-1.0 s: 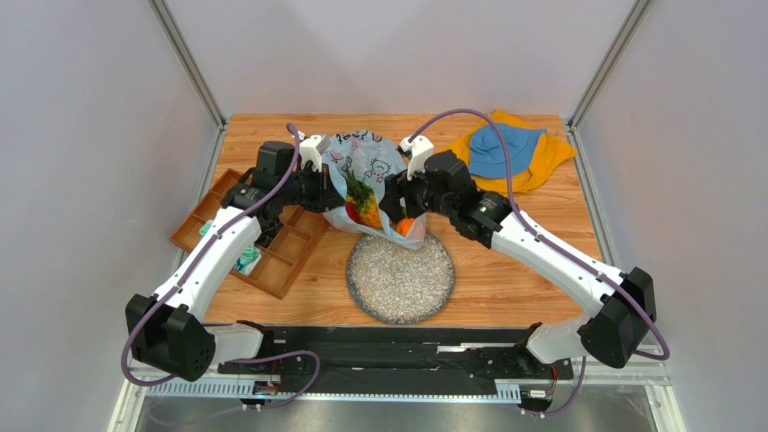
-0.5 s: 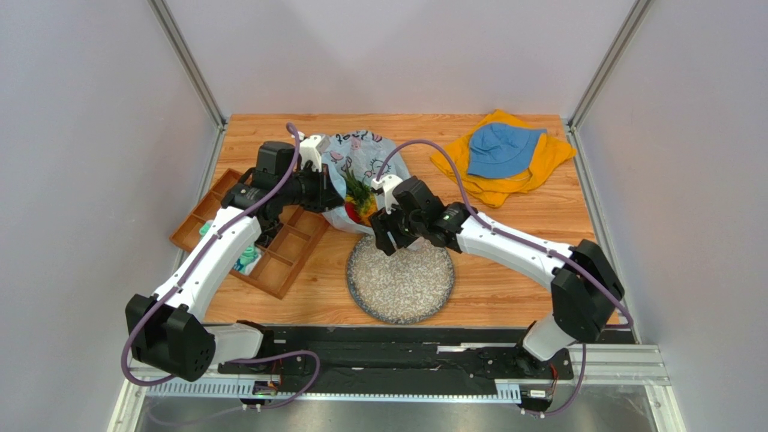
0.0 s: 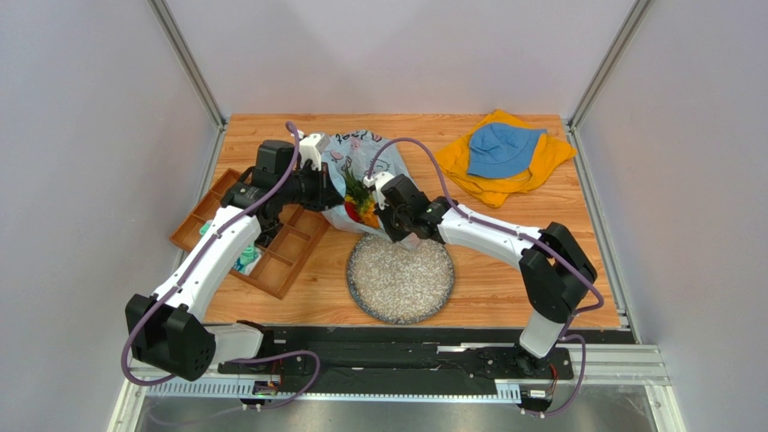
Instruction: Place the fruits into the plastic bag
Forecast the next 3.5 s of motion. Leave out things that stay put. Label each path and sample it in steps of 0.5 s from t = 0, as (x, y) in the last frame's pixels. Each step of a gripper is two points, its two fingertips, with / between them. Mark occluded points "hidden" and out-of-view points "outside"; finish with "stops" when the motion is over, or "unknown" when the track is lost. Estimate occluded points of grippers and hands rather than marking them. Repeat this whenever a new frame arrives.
light blue plastic bag: (372, 188) (377, 168) (388, 143) (409, 124) (414, 141) (414, 151) stops
orange fruit: hidden (404, 191) (413, 151) (441, 148) (430, 178) (423, 189) stops
red fruit: (353, 211) (349, 196) (348, 184) (367, 162) (367, 180) hidden hidden hidden
robot's left gripper: (344, 200)/(344, 200) (342, 146)/(342, 146) (343, 126)/(343, 126) (343, 64)/(343, 64) (356, 102)/(356, 102) (341, 106)/(360, 105) (301, 91)/(325, 90) (248, 149)/(278, 145)
robot's right gripper: (389, 230)/(389, 230) (420, 143)/(420, 143) (444, 108)/(444, 108) (479, 47)/(479, 47) (469, 80)/(470, 80) (451, 89)/(476, 92) (476, 95)/(504, 100) (519, 151)/(551, 163)

